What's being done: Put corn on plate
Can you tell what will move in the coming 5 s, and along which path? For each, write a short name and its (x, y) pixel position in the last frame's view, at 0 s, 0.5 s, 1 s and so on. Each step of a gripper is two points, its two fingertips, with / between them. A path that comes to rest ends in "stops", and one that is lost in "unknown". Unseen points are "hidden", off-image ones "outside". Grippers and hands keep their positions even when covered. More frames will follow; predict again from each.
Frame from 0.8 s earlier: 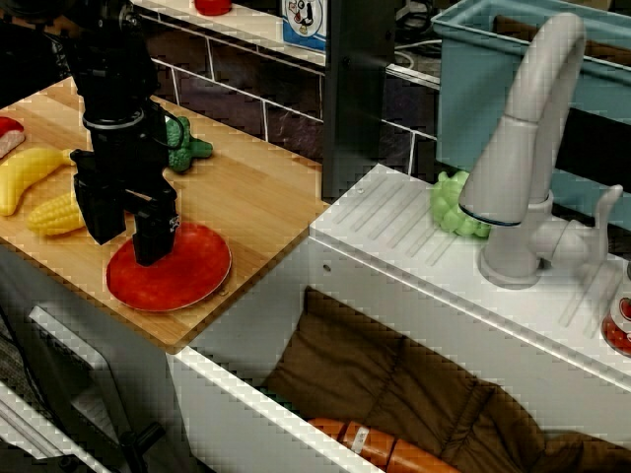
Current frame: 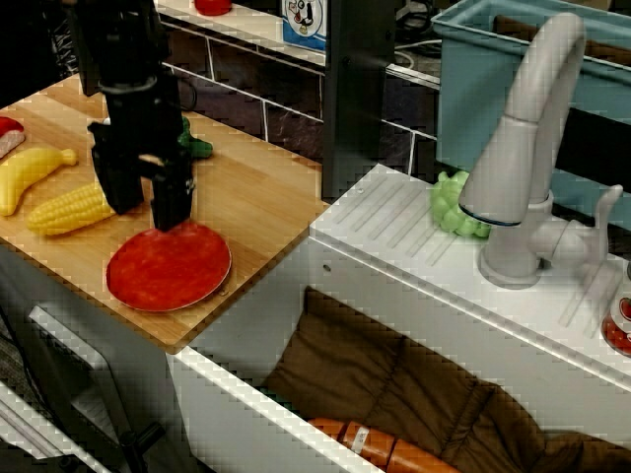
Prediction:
yellow corn cob: (83, 206) (83, 206) (83, 206) (83, 206) (82, 206) (76, 207) (73, 211) (102, 218) (157, 202) (140, 221) (123, 239)
black robot gripper: (126, 208)/(170, 227) (108, 159)/(144, 172) (96, 142)/(124, 155) (97, 166)/(122, 183) (94, 178)/(117, 197) (86, 195)/(111, 218) (82, 203)/(107, 230) (111, 210)/(139, 235) (171, 201)/(201, 221) (152, 215)/(185, 237) (134, 230)/(170, 254)

